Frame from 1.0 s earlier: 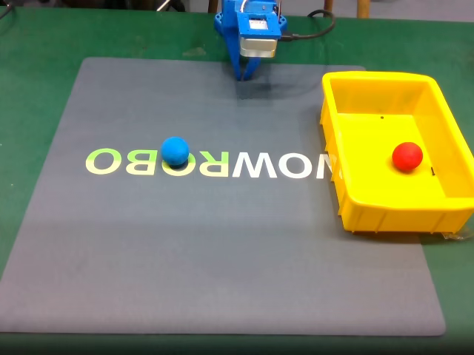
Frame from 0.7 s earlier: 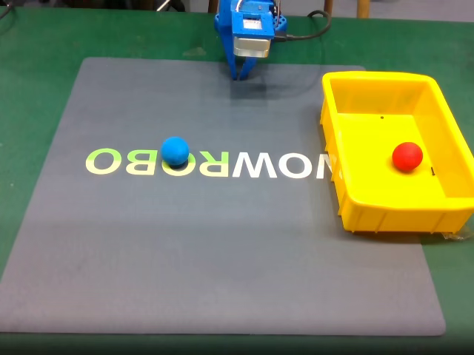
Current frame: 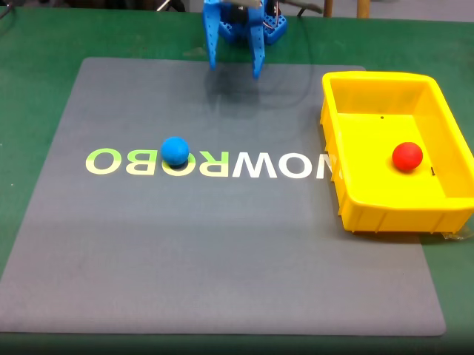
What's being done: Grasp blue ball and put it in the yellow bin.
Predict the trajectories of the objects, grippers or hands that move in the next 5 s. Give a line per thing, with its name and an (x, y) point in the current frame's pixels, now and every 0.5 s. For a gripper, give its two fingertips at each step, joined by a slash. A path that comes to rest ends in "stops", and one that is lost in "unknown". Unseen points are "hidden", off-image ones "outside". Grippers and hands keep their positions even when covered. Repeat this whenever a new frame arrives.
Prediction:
blue ball: (175, 151) (175, 151) (175, 151) (175, 151) (175, 151) (164, 146) (197, 122) (354, 69) (398, 87) (368, 149) (347, 145)
blue robot gripper: (213, 69)/(256, 78) (179, 82)/(230, 92) (153, 114)/(200, 126) (156, 134)/(198, 144) (158, 154)/(196, 161) (154, 152)/(178, 158) (185, 130)/(213, 133) (341, 83)/(372, 72) (391, 88)/(422, 71) (385, 84)/(432, 67) (346, 65)/(383, 56)

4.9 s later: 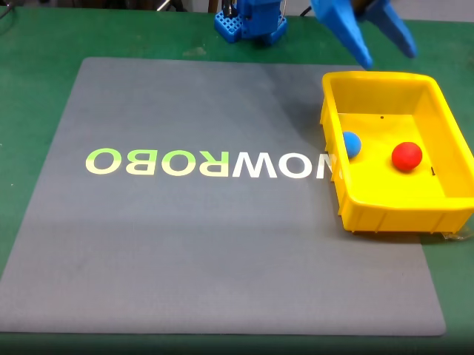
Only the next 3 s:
blue robot gripper: (369, 67)/(413, 56) (256, 58)/(264, 55) (248, 72)/(255, 70) (244, 80)/(250, 79) stops

